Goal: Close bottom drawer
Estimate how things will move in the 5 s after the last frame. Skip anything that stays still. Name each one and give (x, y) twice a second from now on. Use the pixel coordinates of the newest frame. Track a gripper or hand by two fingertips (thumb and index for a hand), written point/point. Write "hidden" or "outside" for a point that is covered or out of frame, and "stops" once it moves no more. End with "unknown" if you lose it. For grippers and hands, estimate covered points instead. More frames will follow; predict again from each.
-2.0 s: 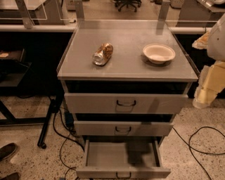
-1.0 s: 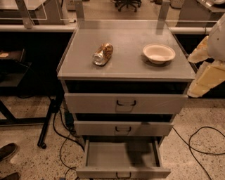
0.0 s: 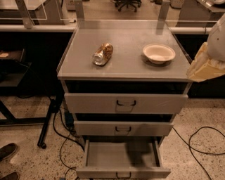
robot gripper: (187, 74)/(189, 77) (183, 82)/(185, 86) (173, 106)/(174, 109) (165, 125)/(167, 128) (157, 143)/(159, 146) (148, 162)/(150, 164) (139, 179)/(141, 179) (138, 179)/(140, 179) (139, 179)/(142, 179) (141, 179)/(143, 179) (142, 179)/(144, 179)
human hand: outside outside outside outside outside (1, 160)/(4, 163) outside (4, 161)/(9, 163) outside outside outside

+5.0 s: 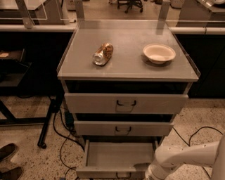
gray drawer with metal handle: (123, 158) (123, 158) (123, 158) (123, 158) (123, 158) (123, 158) (123, 157) (123, 155) (123, 153) (122, 150) (122, 146)
robot gripper: (142, 179)/(144, 179) (141, 179)/(143, 179) (140, 179)/(143, 179) (139, 179)/(142, 179) (137, 179)/(140, 179) (137, 178)/(139, 179) (137, 174)/(139, 175) (135, 172)/(137, 173) (133, 170)/(135, 171) (134, 164)/(136, 165) (134, 156)/(137, 157)
human hand: outside outside outside outside outside (4, 154)/(9, 158) (8, 149)/(14, 153) (5, 159)/(10, 163) (1, 168)/(7, 173) (3, 153)/(9, 157) outside

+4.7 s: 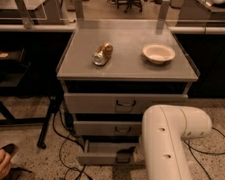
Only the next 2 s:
gray drawer with metal handle: (122, 148) (122, 144) (122, 143) (122, 142) (122, 140)
robot gripper: (134, 160)/(136, 161) (135, 153)/(137, 155) (136, 151)/(138, 152) (137, 149)/(139, 150) (135, 146)/(137, 147)
human hand: (2, 150)/(9, 154) outside outside (12, 167)/(17, 172) outside

